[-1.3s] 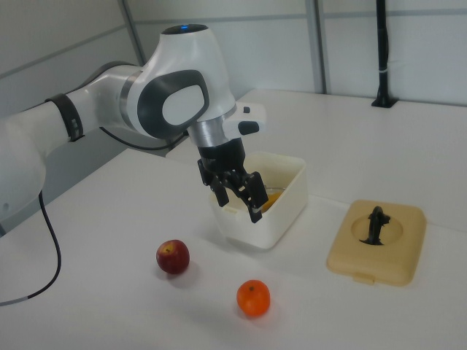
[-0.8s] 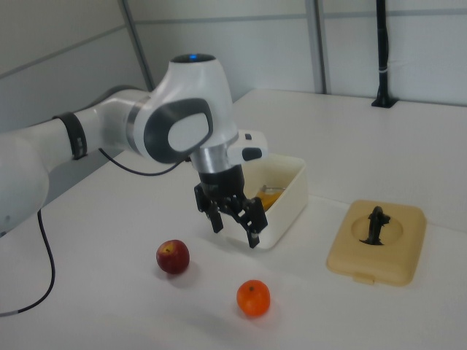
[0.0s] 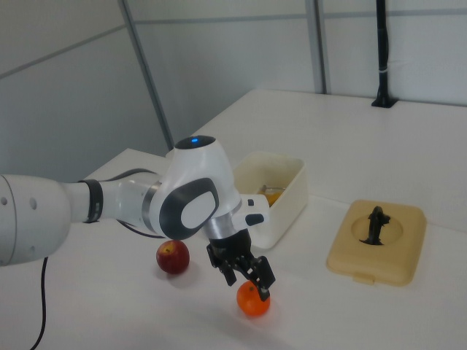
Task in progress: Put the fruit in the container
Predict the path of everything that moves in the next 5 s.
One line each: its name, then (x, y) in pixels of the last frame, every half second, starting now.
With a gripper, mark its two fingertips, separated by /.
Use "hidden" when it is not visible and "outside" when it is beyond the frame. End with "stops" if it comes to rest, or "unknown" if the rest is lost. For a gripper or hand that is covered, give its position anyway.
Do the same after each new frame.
orange: (253, 298) (254, 298) (254, 287) (252, 234) (254, 196) (265, 207) stops
red apple: (173, 257) (173, 257) (173, 257) (173, 257) (173, 257) (173, 257) (173, 257) (173, 257) (173, 256) (174, 256) (194, 219)
gripper: (265, 296)/(234, 283) (266, 304)/(239, 292) (267, 306)/(246, 295) (259, 237)/(240, 223) (258, 206)/(248, 188) (255, 200)/(246, 178) (214, 214)/(196, 200) (183, 242)/(163, 232) (177, 257)/(158, 248) (178, 259)/(161, 251) (190, 226)/(175, 216)

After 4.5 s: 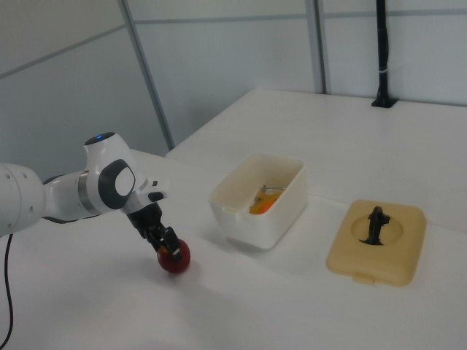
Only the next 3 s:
red apple: (174, 256) (194, 219) (215, 183) (224, 194) (233, 205) (236, 210) (236, 210)
gripper: (178, 259)/(161, 251) (190, 226)/(175, 216) (218, 192)/(204, 177) (245, 195)/(233, 174) (244, 194)/(229, 175) (242, 223)/(216, 212) (254, 224)/(225, 214)

